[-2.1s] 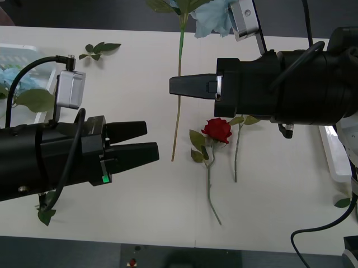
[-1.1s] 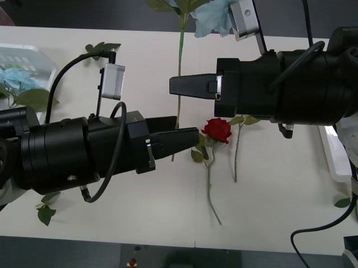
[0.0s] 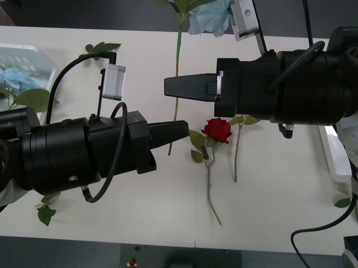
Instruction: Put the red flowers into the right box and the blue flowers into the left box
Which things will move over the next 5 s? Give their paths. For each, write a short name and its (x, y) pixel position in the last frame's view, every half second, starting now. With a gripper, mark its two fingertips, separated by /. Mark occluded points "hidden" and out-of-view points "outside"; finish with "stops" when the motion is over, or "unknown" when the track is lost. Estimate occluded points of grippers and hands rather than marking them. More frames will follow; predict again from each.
blue flower: (182, 52) (139, 28) (20, 14) (17, 39) (13, 65) (10, 86) stops
red rose: (244, 123) (244, 123) (244, 123) (244, 123) (244, 123) (244, 123) (244, 123) (242, 125) (243, 130) (257, 129) (294, 113)
robot's left gripper: (185, 127)/(185, 127) (149, 89)/(149, 89) (44, 71)/(43, 71) outside outside outside outside outside (70, 115)/(46, 106) (125, 142)/(105, 119) (132, 143)/(115, 116)
robot's right gripper: (164, 81)/(174, 81) (161, 82)/(176, 80) (190, 80)/(210, 79) (241, 96)/(267, 109) (276, 109)/(305, 125) (261, 105)/(291, 118) (246, 111)/(275, 121) (238, 119)/(266, 127) (237, 126)/(255, 131) (245, 129)/(246, 129) (257, 123)/(258, 123)

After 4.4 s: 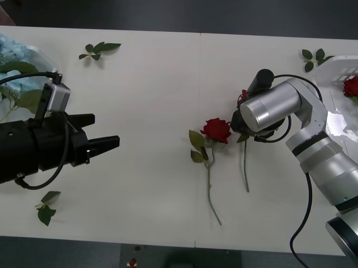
red rose: (249, 132) (287, 117) (324, 101) (347, 92) hidden hidden hidden (354, 117) stops
robot's left gripper: (117, 140)/(96, 119) (131, 148)/(114, 120) (129, 131)/(115, 105) (132, 136)/(120, 109) stops
robot's right gripper: (246, 129)/(246, 129) (250, 128)/(250, 128) (303, 97)/(303, 98) outside outside outside outside (326, 100)/outside (262, 127)/(295, 130) (220, 139)/(251, 136) (208, 144)/(238, 140)

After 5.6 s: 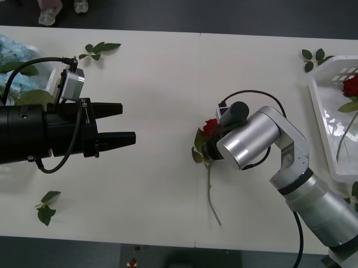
red rose: (210, 162) (210, 163) (211, 164) (255, 145) (308, 122) hidden hidden hidden hidden hidden hidden
robot's right gripper: (207, 149)/(236, 146) (204, 153)/(228, 152) (213, 152)/(213, 152) (226, 148)/(226, 148) (290, 120)/(290, 121) outside outside outside outside (341, 69)/outside (295, 74)/(313, 39)

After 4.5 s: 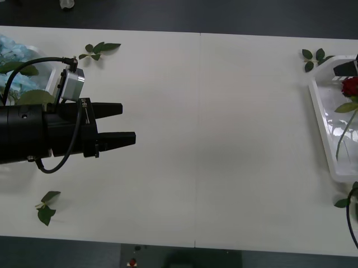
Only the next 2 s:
robot's right gripper: (341, 69)/outside (295, 74)/(313, 39) (252, 108)/(252, 69) (243, 127)/(238, 90) (240, 121)/(241, 88)

